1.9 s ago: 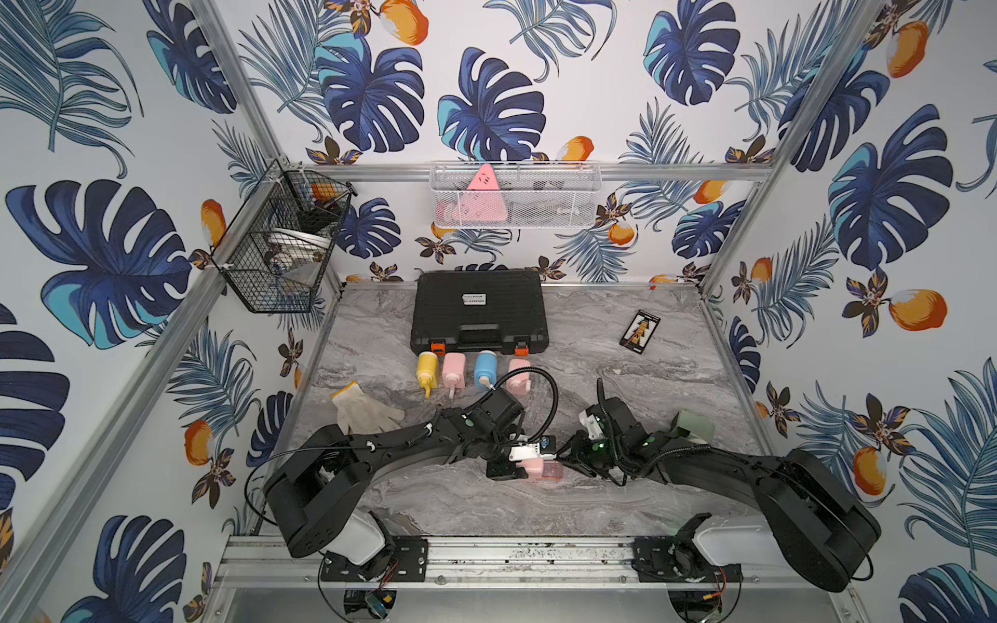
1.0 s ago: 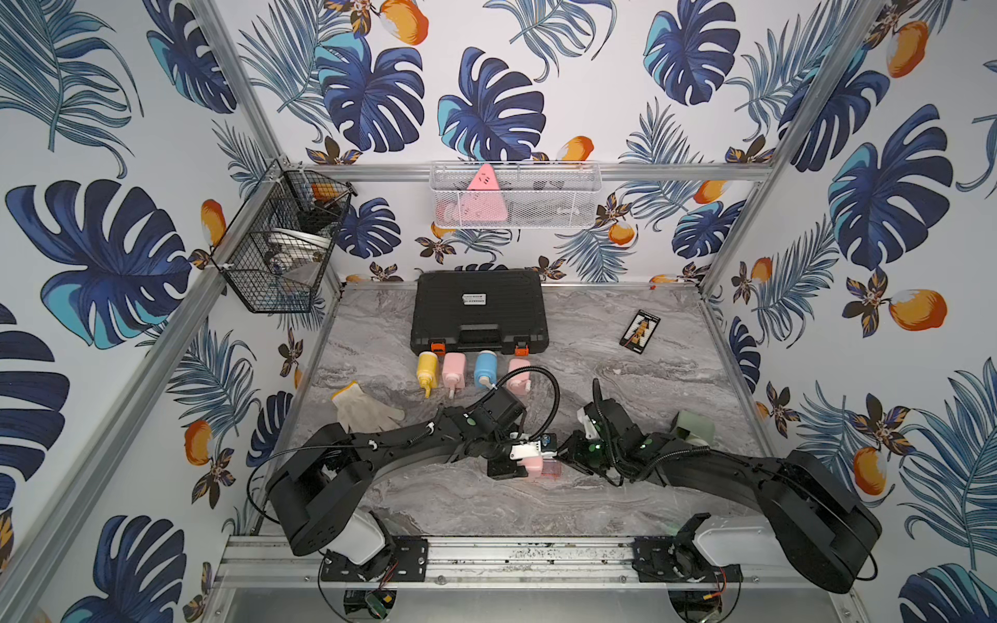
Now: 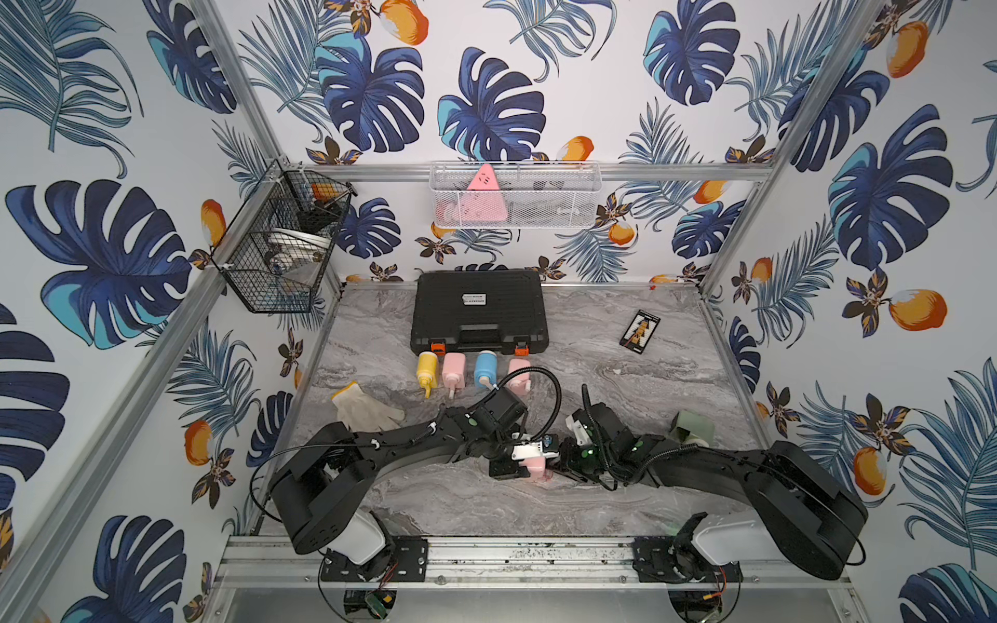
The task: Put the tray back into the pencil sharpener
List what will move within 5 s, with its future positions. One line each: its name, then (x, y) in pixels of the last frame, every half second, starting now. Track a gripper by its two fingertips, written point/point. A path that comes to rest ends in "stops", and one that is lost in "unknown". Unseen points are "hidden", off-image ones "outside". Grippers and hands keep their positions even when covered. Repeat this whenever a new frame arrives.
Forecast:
pink pencil sharpener: (534, 466) (534, 466) (534, 466) (534, 464) (533, 458) (554, 421) (572, 400) hidden hidden hidden hidden
clear pink tray: (545, 467) (544, 467) (541, 467) (538, 466) (536, 460) (557, 422) (575, 402) hidden hidden hidden hidden
robot's left gripper: (527, 451)/(527, 476) (527, 451)/(527, 476) (528, 452)/(528, 476) (528, 452)/(528, 476) (526, 447)/(527, 472) (544, 411)/(554, 434) (557, 389)/(576, 406) (553, 379)/(575, 389) (551, 378)/(572, 387) (543, 376)/(563, 382) (540, 374)/(568, 381)
robot's right gripper: (544, 465)/(552, 469) (559, 463)/(565, 467) (550, 470)/(554, 472) (544, 469)/(547, 471) (567, 452)/(574, 455) (605, 441)/(615, 446) (613, 443)/(623, 449) stops

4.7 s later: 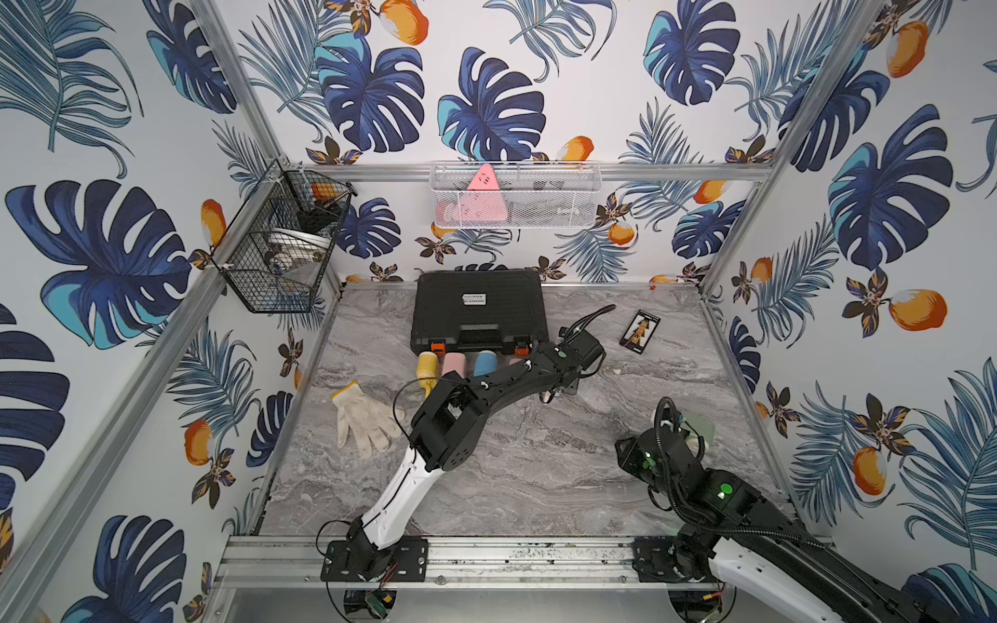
clear green tray: hidden hidden hidden hidden (634, 447) (632, 445) (620, 442) (606, 439) (608, 435) (595, 433) (586, 435)
robot's left gripper: (543, 374)/(563, 379) (538, 372)/(571, 380) (546, 353)/(580, 364) (520, 340)/(554, 352) (482, 345)/(524, 358) stops
robot's right gripper: (617, 443)/(627, 449) (617, 443)/(627, 449) (619, 441)/(629, 447) (627, 431)/(641, 438) (637, 427)/(657, 439) (622, 430)/(654, 449) (608, 439)/(635, 452) (592, 439)/(621, 448) (596, 425)/(630, 431) (577, 433)/(607, 435) (575, 439)/(601, 439)

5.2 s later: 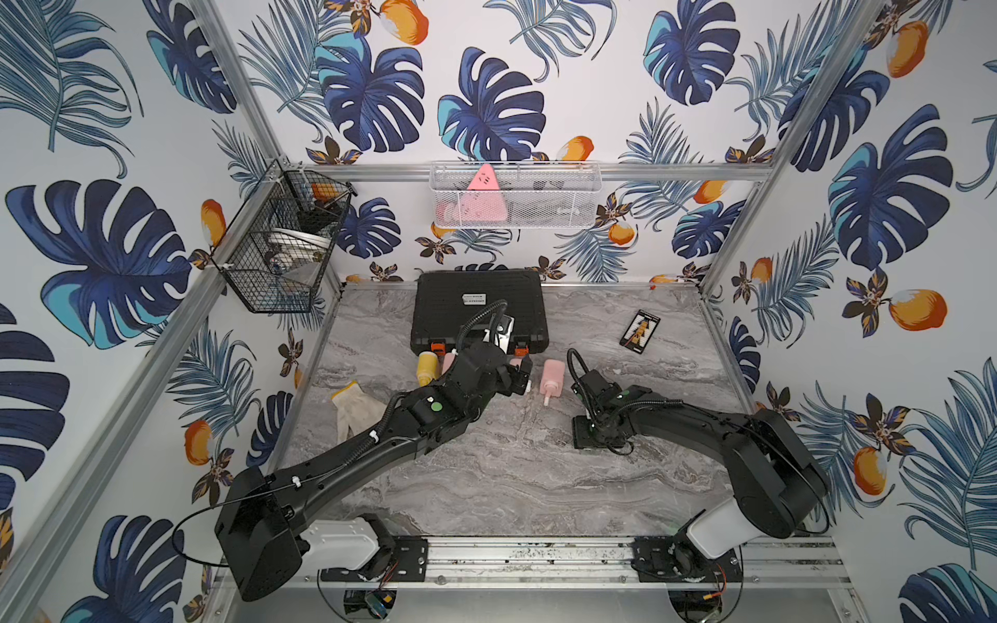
clear green tray: (583, 436) (583, 438) (573, 435) (567, 433) (560, 431) (552, 429) (541, 428) (539, 428) (534, 423) (517, 416) (486, 421)
robot's left gripper: (484, 341)/(526, 355) (484, 341)/(527, 355) (489, 368)/(527, 376) (481, 376)/(512, 383) (513, 393)/(524, 423) (530, 398)/(538, 423) (536, 398)/(543, 416) (538, 404)/(539, 408) (537, 406)/(538, 408) (517, 397)/(518, 398) (471, 413)/(473, 414)
robot's right gripper: (575, 442)/(599, 441) (577, 444)/(597, 443) (563, 430)/(581, 428) (540, 414)/(551, 412) (546, 426)/(548, 425) (543, 427)/(543, 428) (535, 425)/(535, 426) (533, 422)/(532, 424) (533, 413)/(532, 415) (559, 397)/(581, 404) (579, 405)/(609, 414)

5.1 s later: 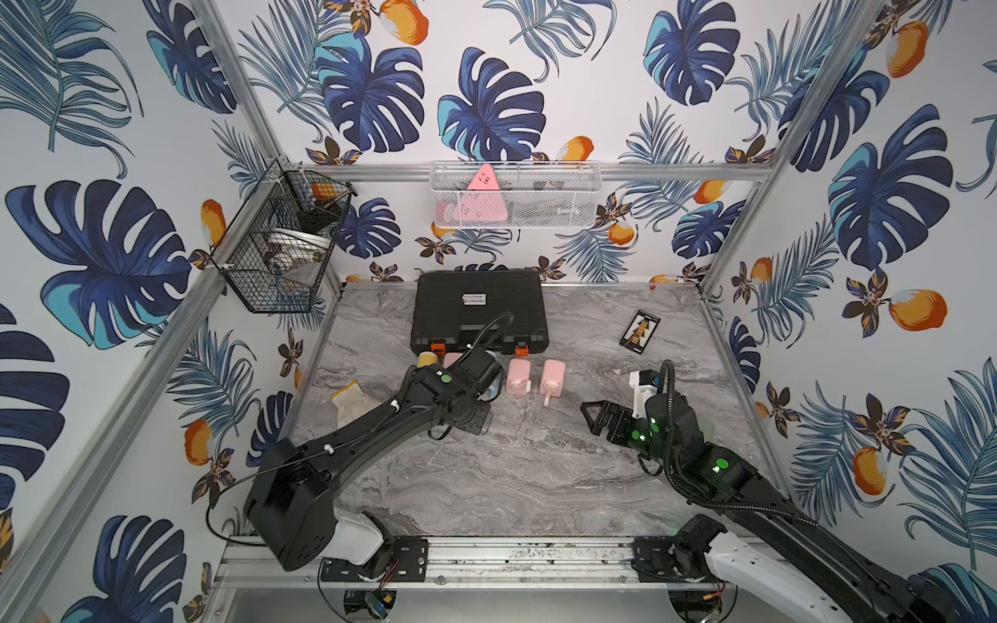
green pencil sharpener: hidden (693, 430) (693, 430) hidden hidden hidden (686, 426) (675, 423) (654, 419) (636, 418) (633, 417)
clear green tray: (480, 422) (477, 439) (475, 456) stops
robot's left gripper: (467, 416)/(468, 417) (463, 437)/(464, 438) (461, 458)/(465, 459) (459, 457)/(473, 459) (467, 404)/(482, 406) (478, 361)/(495, 363) (464, 358)/(484, 359) (467, 356)/(487, 357) (470, 358)/(490, 360) (474, 360)/(493, 362) (478, 361)/(496, 365)
robot's right gripper: (582, 406)/(612, 415) (586, 409)/(616, 417) (587, 411)/(618, 419) (588, 413)/(620, 420) (622, 404)/(658, 422) (683, 400)/(717, 434) (707, 409)/(735, 446) (666, 400)/(691, 432) (640, 395)/(670, 421) (618, 400)/(653, 419) (618, 406)/(654, 422)

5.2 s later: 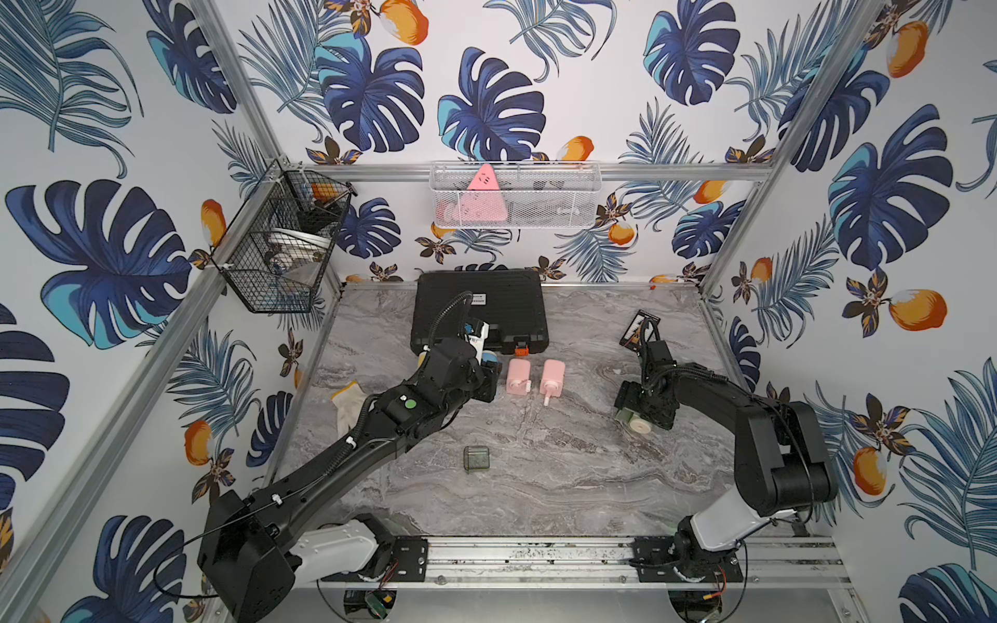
green pencil sharpener: (634, 417) (629, 414) (614, 430) (605, 431) (597, 433) (589, 436) (584, 435) (580, 432) (570, 421) (553, 410) (539, 409)
robot's left gripper: (483, 362)/(501, 366) (498, 369)/(518, 380) (553, 419)/(565, 434) (561, 429)/(571, 434) (567, 433)/(576, 435) (565, 428)/(573, 429) (566, 427)/(570, 427) (563, 427)/(564, 427) (557, 421)/(558, 420) (542, 414)/(543, 412) (519, 416)/(520, 415)
robot's right gripper: (620, 407)/(652, 420) (615, 401)/(647, 416) (598, 411)/(623, 436) (591, 410)/(612, 439) (576, 413)/(599, 441) (570, 416)/(593, 442) (566, 414)/(588, 441) (562, 416)/(585, 441) (570, 396)/(598, 411) (577, 400)/(608, 385) (551, 430)/(566, 383)

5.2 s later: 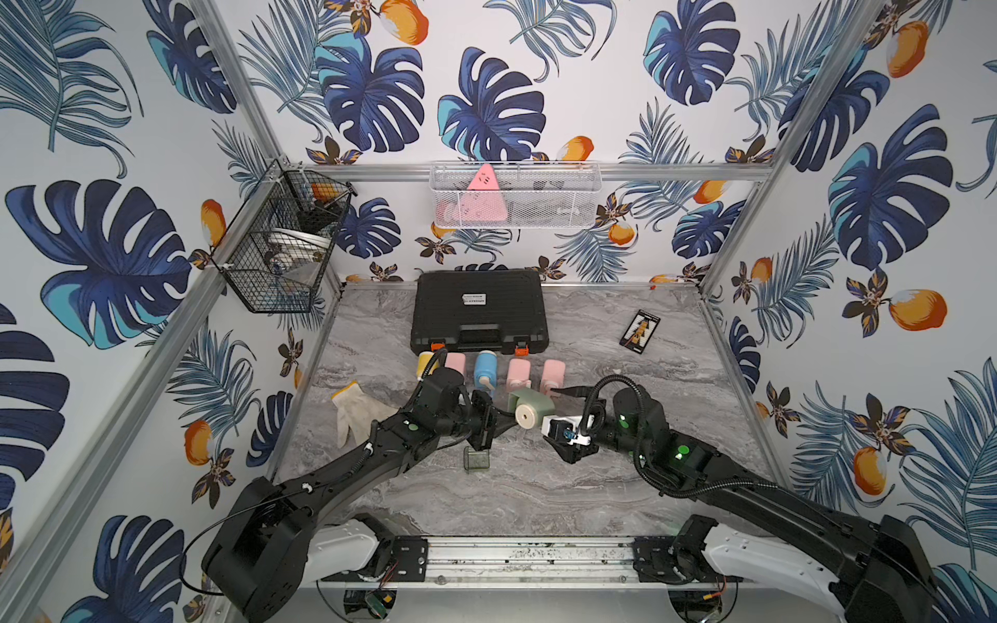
green pencil sharpener: (533, 408) (531, 411) (530, 411) (537, 413) (545, 426) (537, 446) (521, 454) (508, 454) stops
robot's left gripper: (519, 420)/(519, 418) (517, 423)/(517, 422) (516, 426)/(517, 420) (499, 426)/(503, 405) (444, 416)/(459, 403) (430, 453)/(442, 443) (442, 466)/(449, 459) (449, 465)/(454, 460) (453, 463)/(458, 458) stops
robot's right gripper: (545, 435)/(552, 390) (532, 428)/(534, 396) (528, 424)/(530, 398) (533, 426)/(537, 399) (546, 440)/(547, 412) (544, 462)/(542, 435) (523, 466)/(522, 441) (513, 465)/(512, 439) (510, 469)/(509, 443) stops

